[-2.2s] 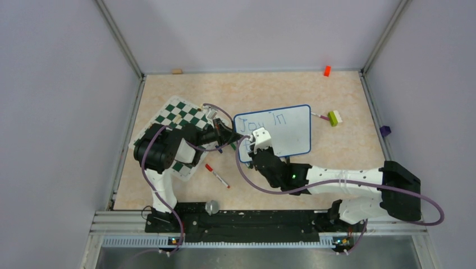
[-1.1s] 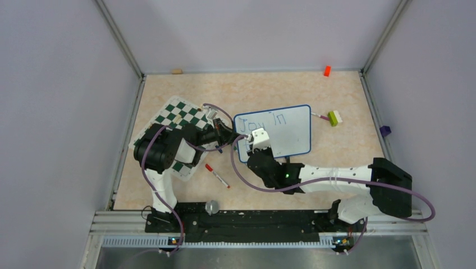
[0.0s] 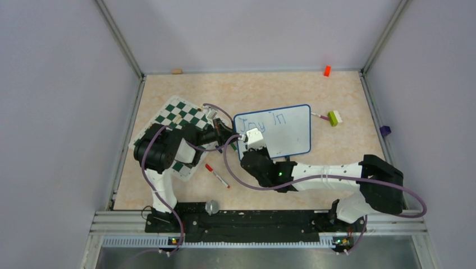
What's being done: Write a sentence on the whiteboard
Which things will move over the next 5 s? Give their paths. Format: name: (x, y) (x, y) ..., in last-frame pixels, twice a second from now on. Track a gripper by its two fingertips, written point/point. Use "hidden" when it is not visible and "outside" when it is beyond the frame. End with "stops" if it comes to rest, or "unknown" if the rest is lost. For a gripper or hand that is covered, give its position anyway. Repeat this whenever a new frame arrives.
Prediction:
robot's right gripper: (254, 149)/(255, 149) (256, 152)/(257, 151) (258, 151)/(259, 151) (258, 149)/(259, 148) (255, 148)/(256, 148) (263, 149)/(264, 149) stops

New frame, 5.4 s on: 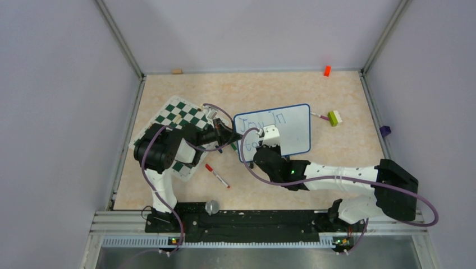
robot's right gripper: (264, 147)/(265, 147) (264, 146)/(265, 145) (267, 149)/(267, 149) (265, 151)/(266, 151) (265, 153)/(265, 153) (270, 150)/(271, 150) (273, 143)/(274, 142) (268, 152)/(269, 151) (270, 149)/(271, 149) stops

